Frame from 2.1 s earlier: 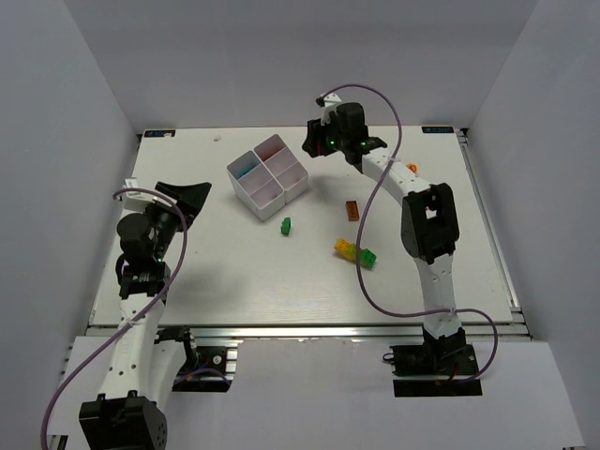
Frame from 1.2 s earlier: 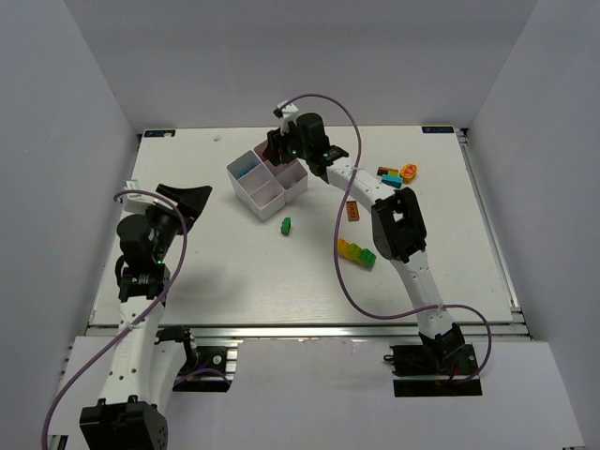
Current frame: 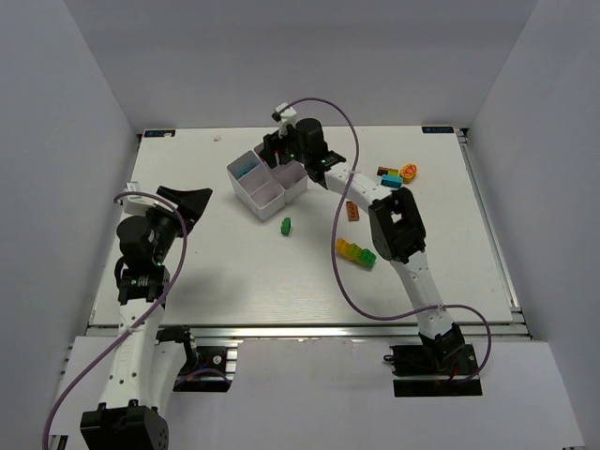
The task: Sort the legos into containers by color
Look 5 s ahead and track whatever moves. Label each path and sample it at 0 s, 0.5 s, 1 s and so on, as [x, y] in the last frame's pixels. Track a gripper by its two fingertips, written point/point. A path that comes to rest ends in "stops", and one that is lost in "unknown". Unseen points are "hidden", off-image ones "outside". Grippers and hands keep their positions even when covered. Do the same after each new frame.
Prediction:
robot's left gripper: [196, 206]/[209, 189] [194, 199]/[207, 184] [214, 204]/[221, 196] [215, 224]/[223, 215] [215, 231]/[223, 220] [215, 229]/[224, 218] [215, 229]/[224, 217] [216, 226]/[224, 214] [216, 227]/[225, 215] [204, 212]/[213, 201] [220, 202]/[223, 201]
robot's right gripper: [261, 153]/[275, 143] [338, 127]/[357, 115] [373, 233]/[385, 216] [362, 258]/[376, 237] [349, 252]/[361, 232] [349, 256]/[360, 235] [346, 258]/[355, 237] [347, 257]/[357, 237] [346, 255]/[356, 233] [346, 253]/[356, 232] [348, 210]/[363, 195]

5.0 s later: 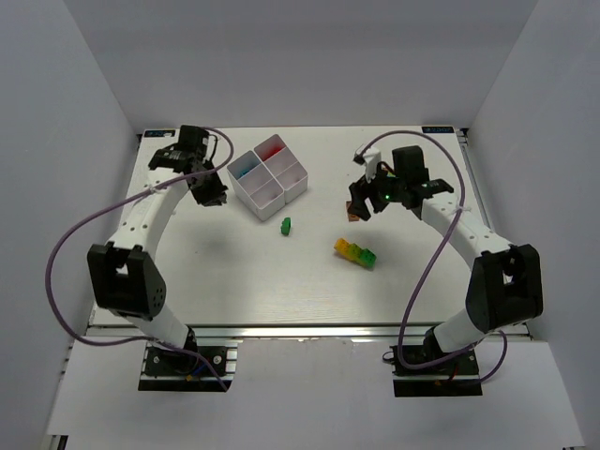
cyan lego brick: hidden [392, 181] [392, 181] [392, 181] [392, 181] [391, 181] [390, 182] [388, 183] [383, 195] [359, 197] [358, 197]
brown and lime lego piece: [388, 172] hidden hidden [388, 172] [388, 172] hidden hidden hidden [391, 155] [391, 155] hidden
robot's left gripper: [220, 202]/[223, 201] [224, 206]/[228, 205] [225, 206]/[231, 205] [224, 205]/[245, 195] [229, 215]/[248, 204] [230, 217]/[249, 205] [230, 218]/[249, 206] [235, 212]/[254, 199] [243, 207]/[260, 194] [238, 200]/[254, 188] [231, 209]/[247, 198]
robot's right gripper: [348, 210]/[363, 195] [362, 190]/[379, 179] [365, 186]/[383, 172] [382, 167]/[398, 151] [390, 182]/[402, 165] [392, 190]/[400, 177] [393, 189]/[399, 179] [395, 184]/[397, 180] [390, 196]/[392, 193] [361, 171]/[361, 171] [355, 197]/[366, 183]

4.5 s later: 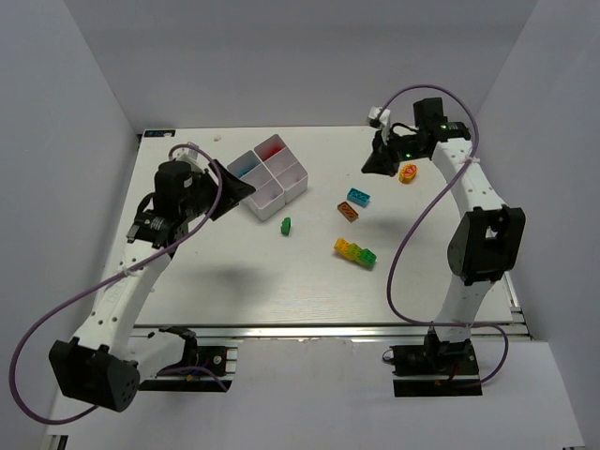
cyan lego brick: [358, 197] [358, 197] [354, 193] [334, 174] [313, 156] [267, 157] [241, 154] [239, 152] [238, 160] [239, 172] [239, 173]
robot's left gripper: [238, 200]/[254, 188] [231, 209]/[247, 198] [231, 212]/[248, 200] [232, 213]/[249, 201] [223, 208]/[240, 196] [201, 205]/[219, 191] [197, 216]/[215, 200] [195, 219]/[213, 203] [195, 219]/[213, 203] [202, 211]/[215, 199] [237, 214]/[251, 199]
robot's right gripper: [361, 171]/[361, 171] [355, 198]/[366, 183] [359, 200]/[369, 182] [357, 200]/[360, 193] [332, 172]/[337, 165] [238, 163]/[244, 156] [237, 158]/[243, 152] [234, 156]/[240, 150] [234, 159]/[243, 150] [246, 160]/[262, 142] [329, 164]/[337, 147]

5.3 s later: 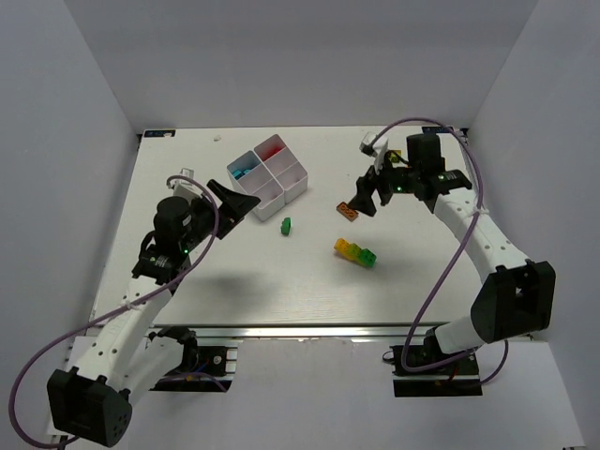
yellow lego brick: [342, 247] [342, 247] [342, 247] [342, 247] [342, 247] [331, 231] [317, 225] [312, 235] [310, 240] [308, 244] hidden
lime lego brick: [354, 252] [354, 252] [354, 252] [354, 252] [354, 252] [343, 237] [329, 231] [325, 238] stops
green lego brick: [367, 259] [367, 259] [367, 259] [367, 259] [367, 258] [355, 244] [342, 239] [338, 245] stops
robot's left gripper: [243, 214]/[258, 199] [241, 233]/[255, 218] [240, 237]/[253, 222] [240, 238]/[254, 222] [243, 239]/[257, 223] [265, 239]/[281, 224] [286, 233]/[304, 220] [298, 238]/[315, 228] [305, 237]/[317, 230] [308, 239]/[314, 236] [271, 201]/[280, 199]
robot's right gripper: [347, 205]/[360, 184] [365, 226]/[376, 214] [360, 259]/[372, 242] [351, 260]/[362, 242] [353, 258]/[358, 251] [339, 236]/[342, 228] [326, 242]/[328, 234] [321, 248]/[322, 239] [320, 251]/[321, 242] [321, 255]/[322, 246] [325, 256]/[326, 246]

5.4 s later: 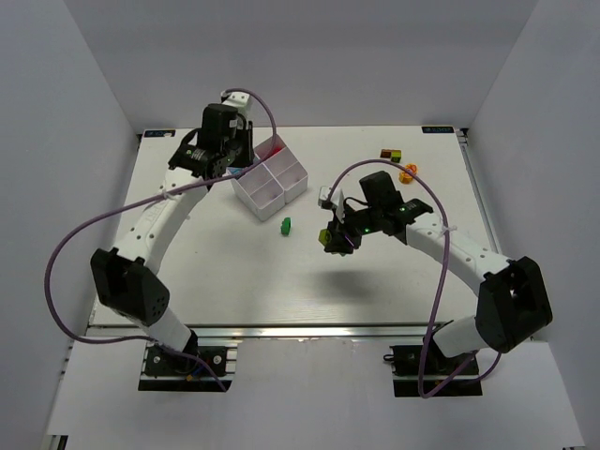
lime lego brick: [328, 238] [331, 233] [333, 232] [332, 230] [330, 225] [325, 222] [323, 227] [321, 232] stops
green lego brick: [341, 247] [344, 242] [345, 241] [345, 240] [341, 236] [335, 233] [333, 238] [331, 242] [329, 244] stops
robot's left gripper: [243, 153]/[252, 154] [251, 155]/[258, 160] [254, 164]/[261, 168] [250, 165]/[267, 173] [263, 173]/[281, 173] [274, 222]/[293, 216] [284, 219]/[295, 211] [303, 215]/[308, 216] [309, 219]/[316, 220] stops
robot's right gripper: [324, 248]/[326, 239] [327, 243]/[330, 234] [329, 242]/[332, 232] [329, 241]/[332, 232] [325, 236]/[328, 227] [320, 223]/[325, 217] [313, 234]/[313, 230] [315, 240]/[311, 235] [313, 239]/[308, 234] stops

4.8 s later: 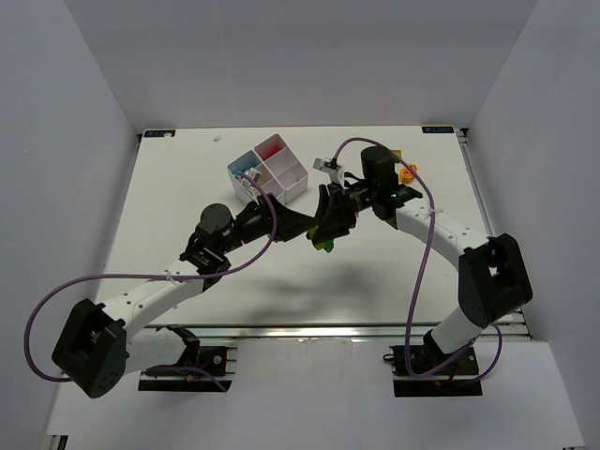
lime lego brick: [317, 235] [316, 232] [316, 232] [316, 232] [314, 231] [310, 229] [299, 223] [283, 215] [266, 209] [248, 204] [247, 204]
green lego brick: [326, 244] [325, 240] [326, 240] [326, 240] [324, 237] [320, 234] [319, 220] [317, 200] [304, 179] [285, 158] [277, 155]
robot's left gripper: [309, 218]/[318, 220] [309, 216]/[318, 218] [311, 214]/[316, 216] [311, 215]/[316, 216] [308, 213]/[314, 214] [305, 212]/[311, 213] [302, 209]/[308, 211] [275, 197]/[282, 198] [248, 190]/[258, 188] [234, 191]/[244, 187] [233, 192]/[243, 187]
robot's right gripper: [310, 240]/[306, 236] [308, 235]/[304, 233] [308, 235]/[304, 232] [309, 236]/[301, 230] [315, 225]/[308, 215] [317, 228]/[311, 222] [317, 226]/[313, 223] [320, 206]/[319, 199] [290, 167]/[297, 161] [283, 157]/[291, 153] [275, 153]/[283, 149]

